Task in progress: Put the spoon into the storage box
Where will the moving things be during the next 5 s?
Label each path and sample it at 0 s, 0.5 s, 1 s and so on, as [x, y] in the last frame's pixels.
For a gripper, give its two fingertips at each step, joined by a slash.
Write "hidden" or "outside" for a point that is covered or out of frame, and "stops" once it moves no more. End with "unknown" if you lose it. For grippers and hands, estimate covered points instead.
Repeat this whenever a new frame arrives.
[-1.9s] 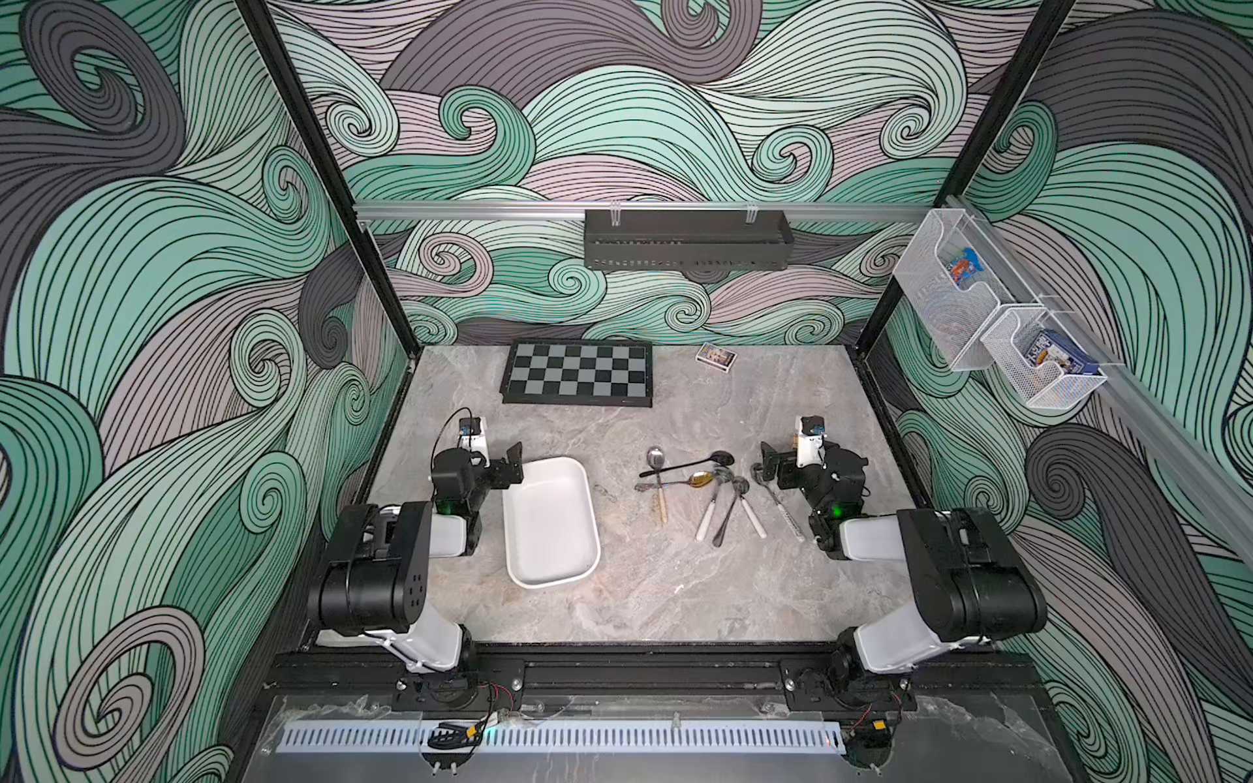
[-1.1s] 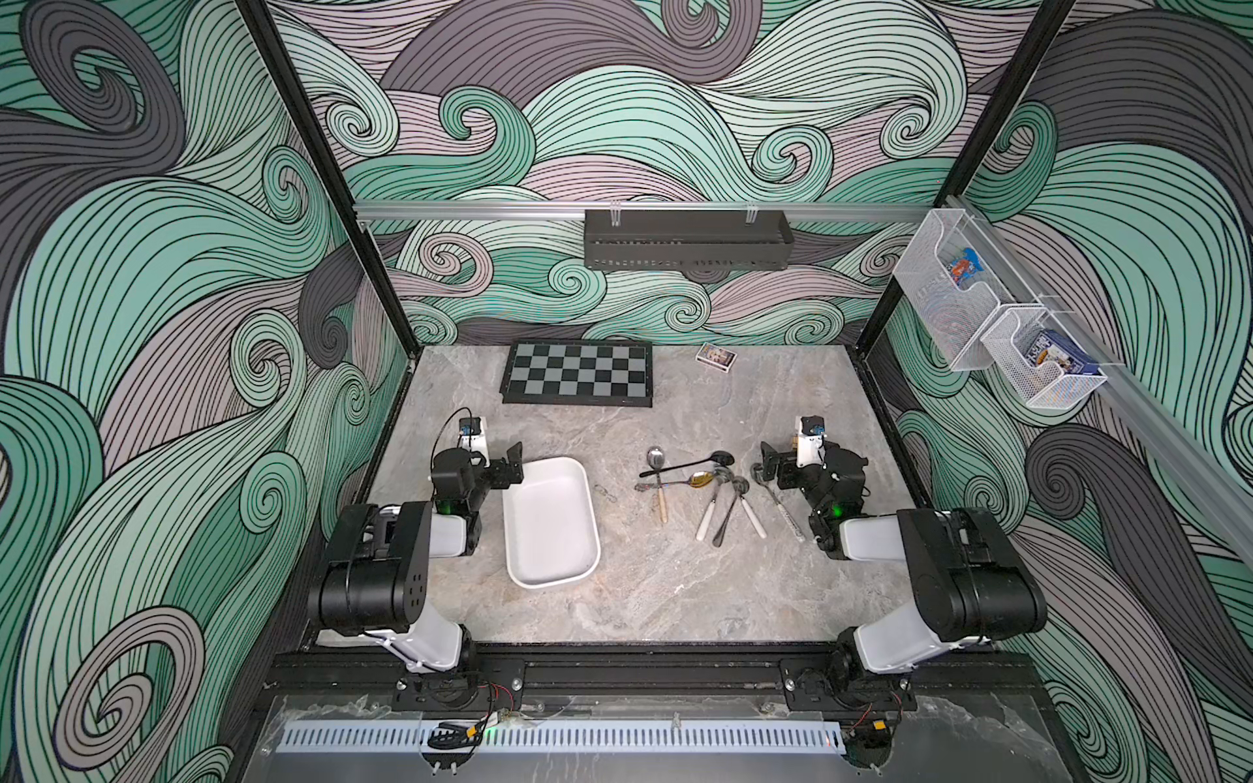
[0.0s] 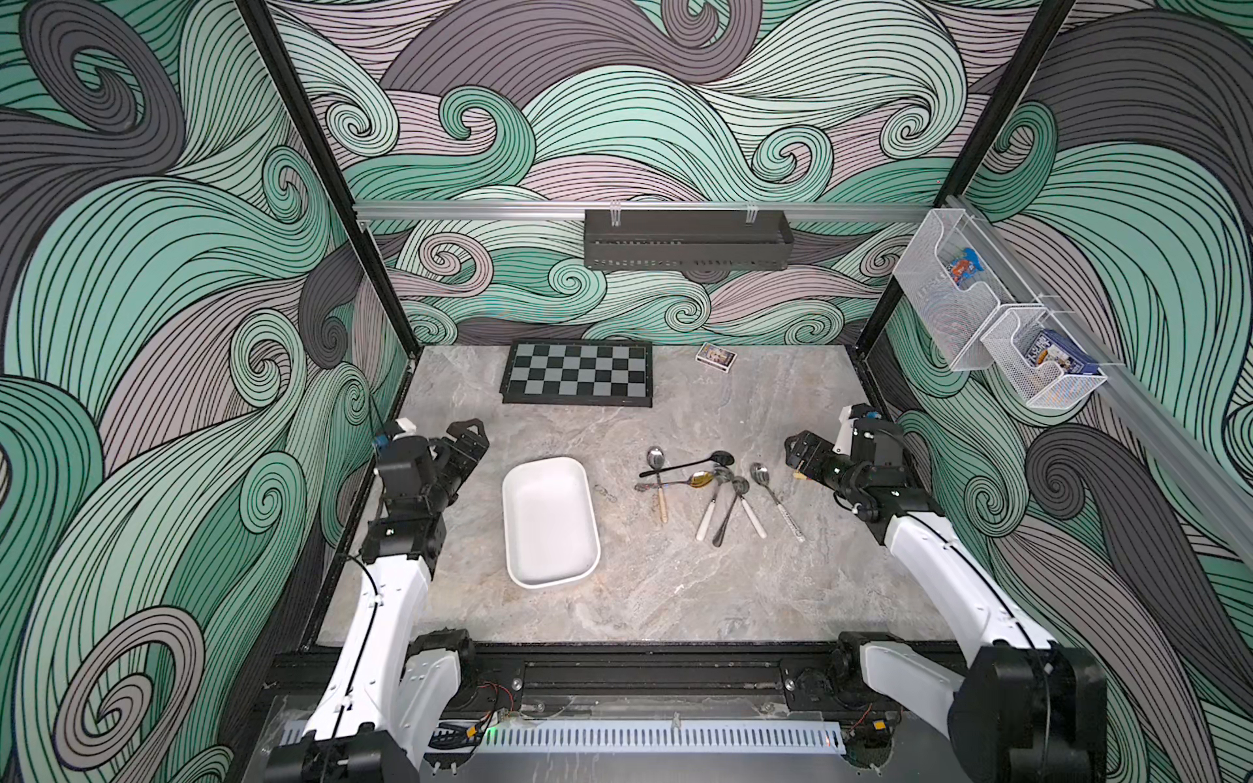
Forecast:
silver spoon: [775, 499] [775, 499] [773, 499] [769, 501] [768, 501] [767, 501] [769, 499] [706, 477] [612, 499] [570, 512] [574, 510]
left gripper: [476, 419]/[488, 442] [489, 435]/[506, 456] [495, 442]/[515, 462] [495, 442]/[515, 462] [495, 442]/[515, 462] [495, 442]/[515, 462] [495, 442]/[515, 462] [484, 446]/[502, 466] stops
right gripper: [791, 435]/[785, 460] [779, 468]/[770, 493] [767, 488]/[759, 514] [763, 492]/[761, 518] [762, 493]/[767, 514] [762, 500]/[771, 509] [763, 499]/[773, 505] [700, 479]/[709, 483] [606, 505]/[616, 508] [563, 521]/[574, 521] [566, 516]/[581, 516]

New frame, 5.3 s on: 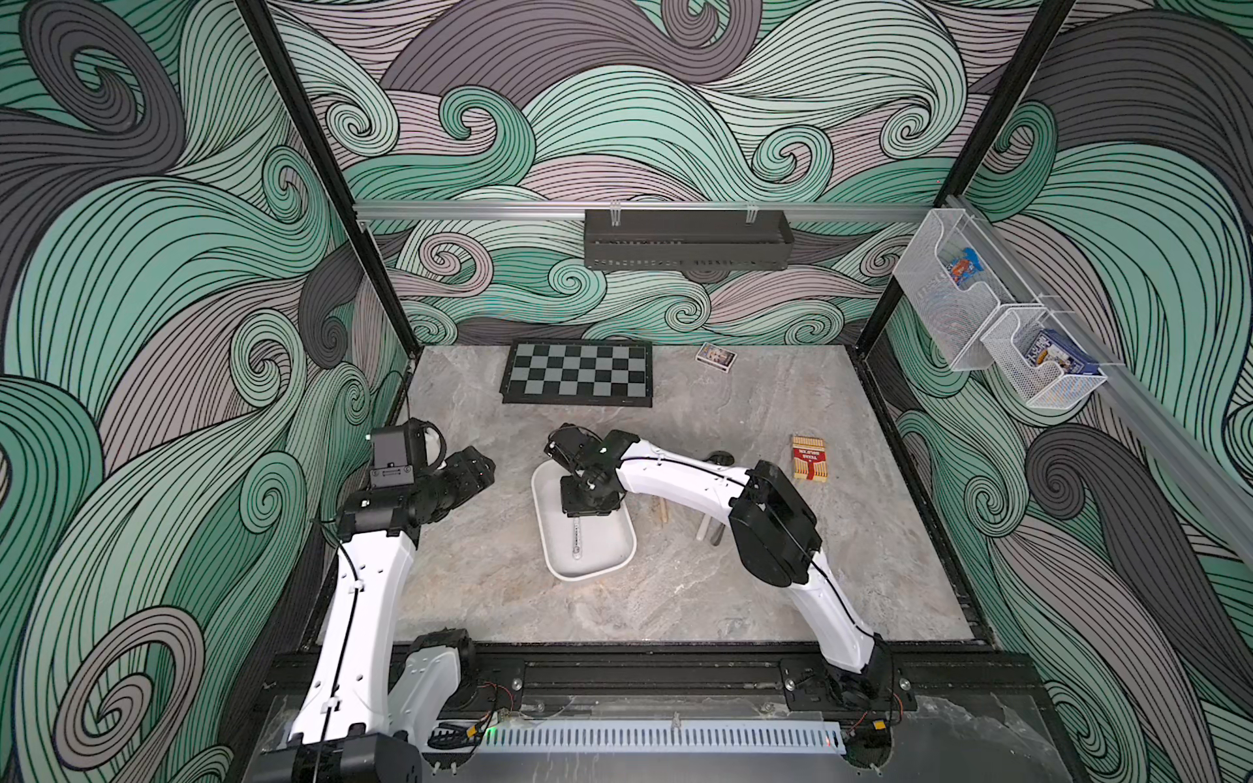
black spoon: [693, 464] [693, 464] [693, 464] [693, 464] [693, 464] [692, 462] [688, 462] [676, 445] [631, 436] [548, 498] [557, 514]
left gripper: [478, 448]/[495, 468] [527, 446]/[535, 469] [629, 457]/[642, 470] [677, 473]/[696, 470] [690, 478]/[705, 467] [691, 471]/[701, 461] [689, 466]/[697, 458] [680, 445]/[689, 438] [633, 433]/[643, 429] [544, 492]/[554, 492] [551, 508]/[561, 508]
right gripper: [568, 513]/[585, 513] [646, 481]/[657, 489] [748, 471]/[746, 489] [767, 484]/[764, 504] [767, 483]/[763, 502] [765, 482]/[761, 502] stops

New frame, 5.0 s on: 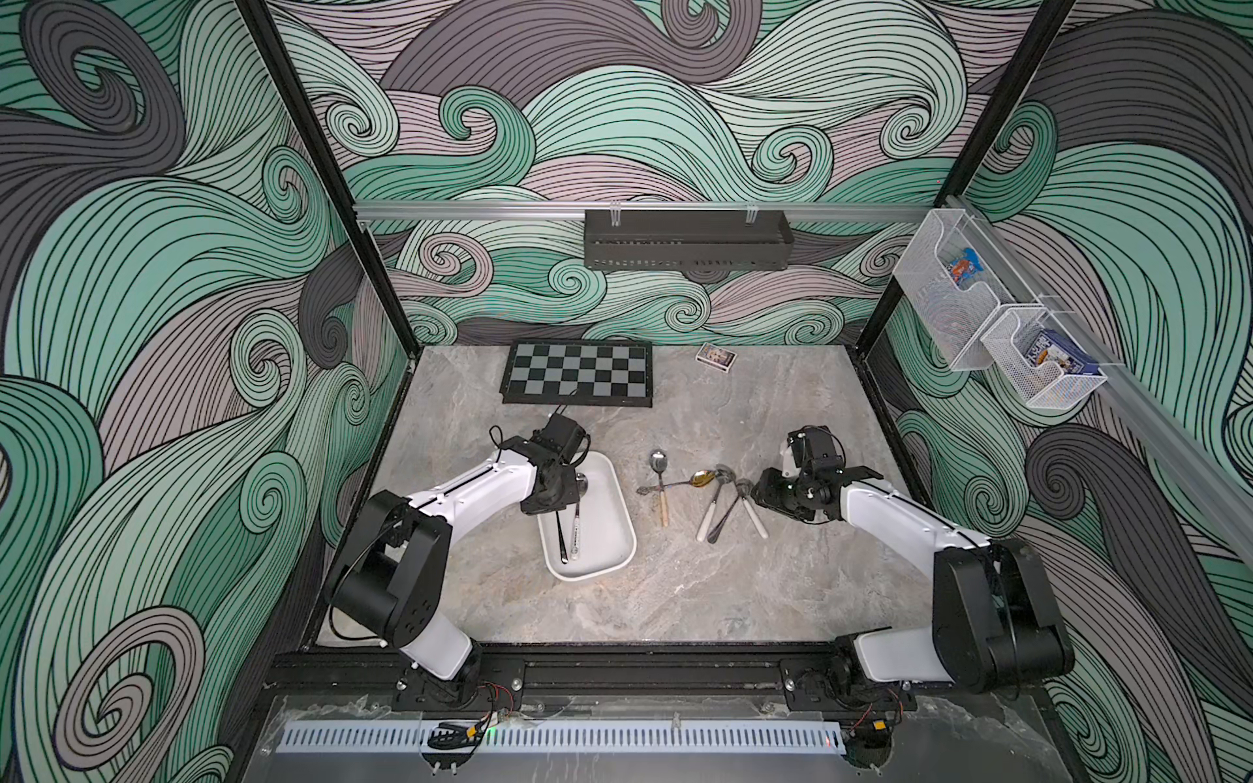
dark grey metal spoon: [730, 511] [730, 511] [730, 511] [730, 511] [730, 511] [730, 509] [732, 509] [734, 504] [667, 485] [616, 503] [601, 516]
left gripper: [550, 507]/[560, 507] [553, 519]/[565, 518] [552, 527]/[566, 525] [552, 509]/[575, 507] [552, 497]/[570, 491] [548, 506]/[565, 500] [538, 511]/[556, 505] [529, 518]/[547, 512] [518, 524]/[535, 518] stops
right gripper: [756, 482]/[754, 501] [755, 482]/[753, 501] [754, 482]/[752, 501] [741, 483]/[738, 502] [736, 491]/[736, 513] [723, 494]/[731, 512] [725, 502]/[736, 509] [728, 499]/[738, 502] [662, 481]/[671, 483] [609, 499]/[619, 499] [588, 511]/[604, 509]

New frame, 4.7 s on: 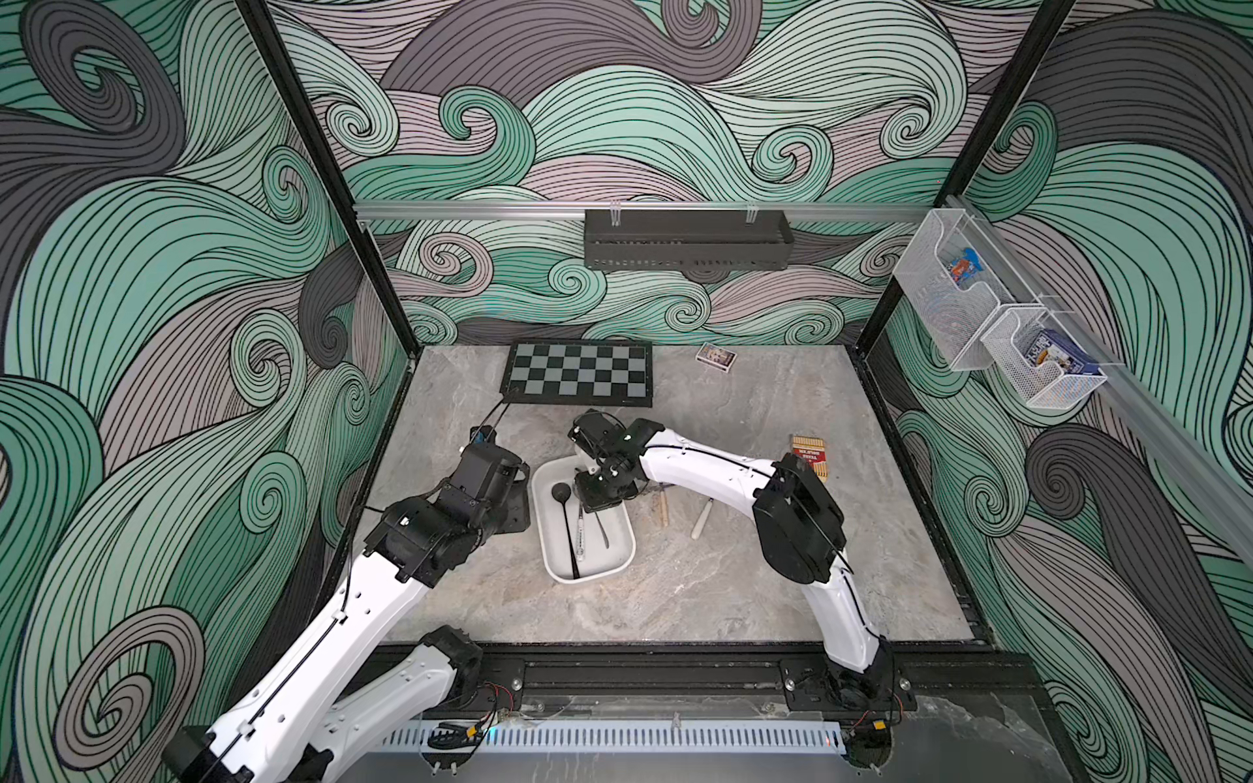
gold-bowled spoon: [677, 484] [677, 484] [677, 484] [677, 484] [677, 484] [677, 484] [677, 487] hidden [582, 476] [580, 496] [574, 507]
left gripper: [511, 530]/[529, 525] [511, 530]/[529, 525] [558, 521]/[578, 523] [662, 507]/[680, 511] [677, 492]/[693, 485] [677, 489]/[687, 481] [679, 489]/[687, 482] [681, 467]/[690, 461] [607, 479]/[616, 477] [577, 500]/[586, 500] [567, 499]/[587, 499]
right gripper: [589, 507]/[599, 507] [587, 513]/[607, 511] [707, 458]/[713, 474] [771, 481]/[768, 500] [778, 484]/[774, 503] [776, 484]/[773, 502] [774, 484]/[772, 501] [772, 484]/[770, 501] [761, 486]/[758, 504] [752, 485]/[751, 504] [737, 485]/[737, 505]

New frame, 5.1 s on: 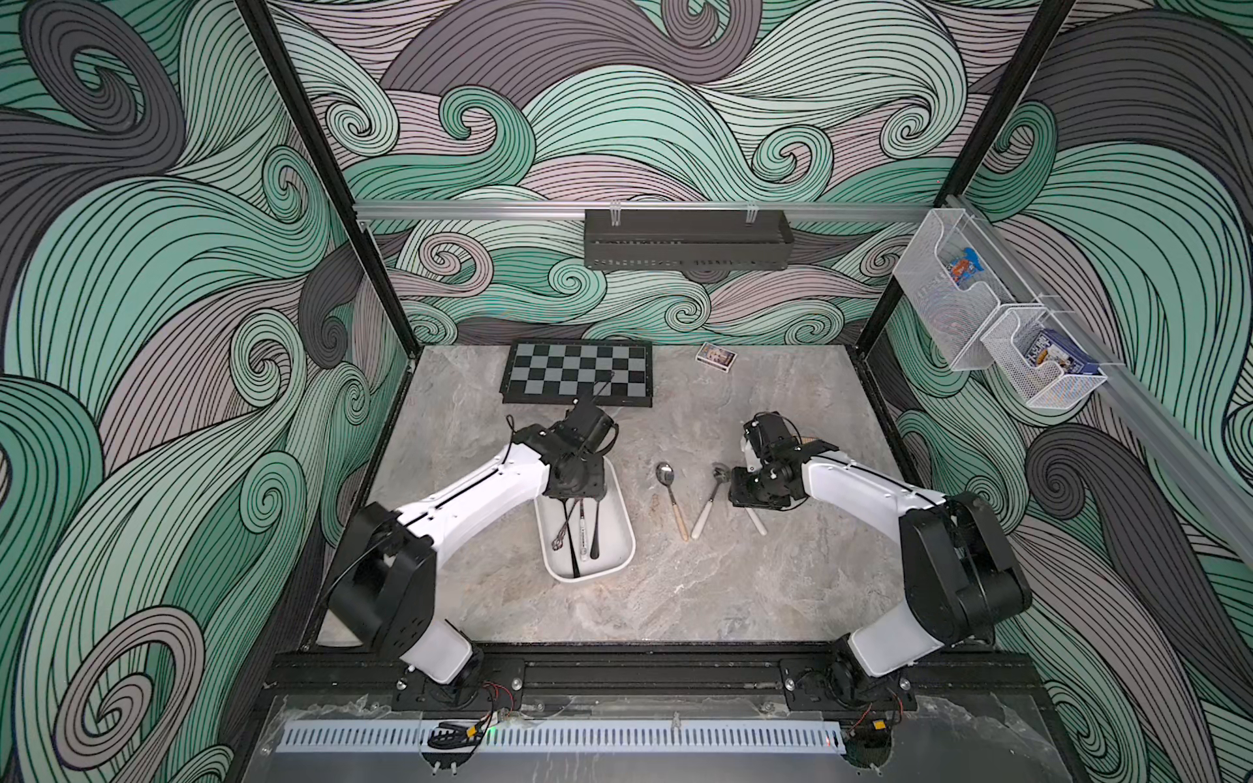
white-handled spoon: [711, 501] [711, 501] [709, 503] [688, 501] [631, 490] [596, 515] stops
left gripper: [564, 497]/[587, 497] [546, 509]/[566, 503] [527, 536]/[546, 530] [524, 540]/[544, 534] [522, 540]/[542, 534] [521, 539]/[541, 533] [527, 537]/[547, 532] [603, 519]/[624, 521] [666, 509]/[691, 515] stops
right gripper: [732, 485]/[732, 505] [707, 484]/[717, 499] [703, 491]/[713, 495] [683, 491]/[692, 493] [625, 481]/[635, 482] [587, 506]/[600, 504] [638, 473]/[650, 483] [742, 472]/[748, 491] [765, 479]/[767, 499] stops

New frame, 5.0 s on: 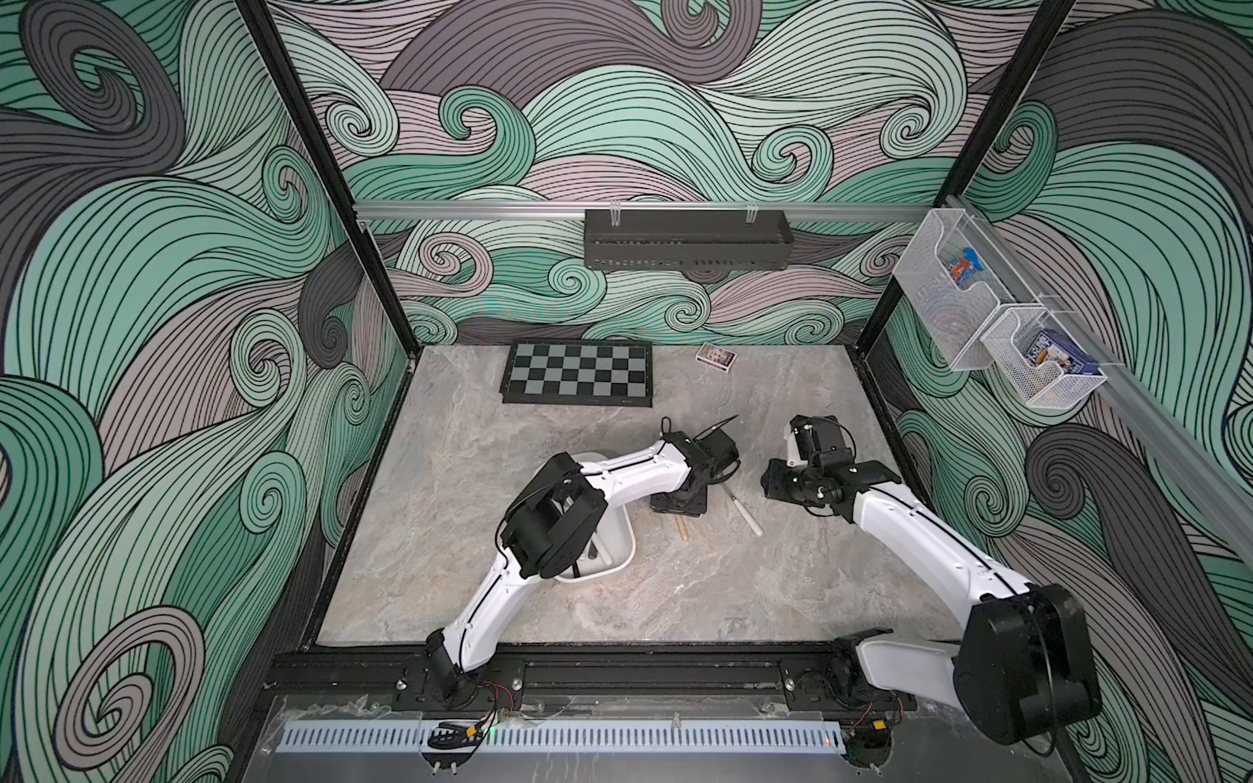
wooden-handled spoon: [671, 497] [663, 503] [655, 500] [606, 475] [579, 504] stops
white-handled spoon: [732, 499] [732, 499] [732, 499] [732, 499] [732, 499] [732, 499] [732, 499] [730, 501] [728, 497] [662, 464] [612, 508]
left gripper: [666, 511]/[687, 513] [657, 520]/[667, 520] [649, 516]/[659, 516] [602, 492]/[611, 492] [573, 515]/[583, 515] [567, 523]/[585, 523] [556, 500]/[577, 501] [525, 537]/[544, 533] [523, 540]/[542, 536] [515, 542]/[535, 538] [510, 544]/[530, 540]
right gripper: [764, 478]/[765, 497] [762, 478]/[764, 498] [761, 482]/[763, 501] [760, 482]/[762, 501] [756, 483]/[758, 503] [745, 489]/[749, 509] [737, 490]/[742, 509] [724, 502]/[736, 513] [726, 509]/[736, 511] [666, 487]/[675, 489] [610, 517]/[620, 516]

